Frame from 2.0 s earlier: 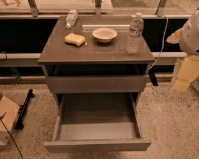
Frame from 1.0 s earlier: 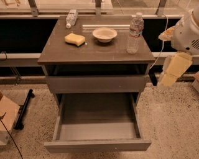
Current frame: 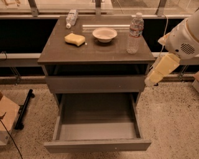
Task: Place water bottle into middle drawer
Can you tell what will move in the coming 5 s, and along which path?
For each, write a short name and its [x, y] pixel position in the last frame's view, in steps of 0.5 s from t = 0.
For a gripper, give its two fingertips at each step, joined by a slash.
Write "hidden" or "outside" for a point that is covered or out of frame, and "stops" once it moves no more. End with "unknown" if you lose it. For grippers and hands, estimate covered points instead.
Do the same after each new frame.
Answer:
robot gripper with yellow fingers: [147, 83]/[158, 41] [139, 74]/[157, 39] [135, 66]/[156, 36] [131, 60]/[154, 34] [127, 53]/[153, 33] [124, 47]/[151, 31] [124, 42]/[150, 29] [124, 38]/[147, 27] [125, 36]/[141, 26] [126, 33]/[136, 25] [127, 31]/[134, 24]

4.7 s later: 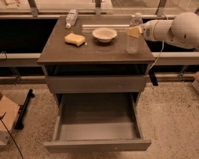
clear water bottle with red-striped label: [134, 34] [134, 32] [134, 30] [124, 37] [114, 45] [110, 51] [107, 61] [106, 72] [105, 82] [106, 89] [105, 92]
robot gripper with yellow fingers: [127, 32]/[134, 25] [126, 30]/[134, 23] [126, 28]/[134, 21] [116, 37]/[125, 27] [106, 45]/[115, 34] [102, 52]/[111, 40] [99, 62]/[108, 50] [98, 73]/[106, 62] [98, 83]/[105, 72] [99, 89]/[106, 80] [98, 92]/[106, 82]

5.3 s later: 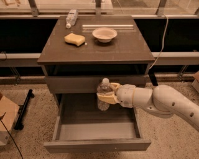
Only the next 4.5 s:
clear water bottle with red-striped label: [104, 95] [105, 101] [104, 105] [104, 108] [105, 111] [105, 114] [105, 116] [104, 118] [103, 120] [103, 122]
robot gripper with yellow fingers: [98, 95]/[105, 85] [98, 101]/[105, 91] [98, 105]/[105, 96] [98, 108]/[104, 99] [99, 111]/[105, 103] [99, 114]/[106, 105] [99, 116]/[106, 108] [99, 117]/[105, 109] [98, 119]/[105, 111] [97, 120]/[105, 112]

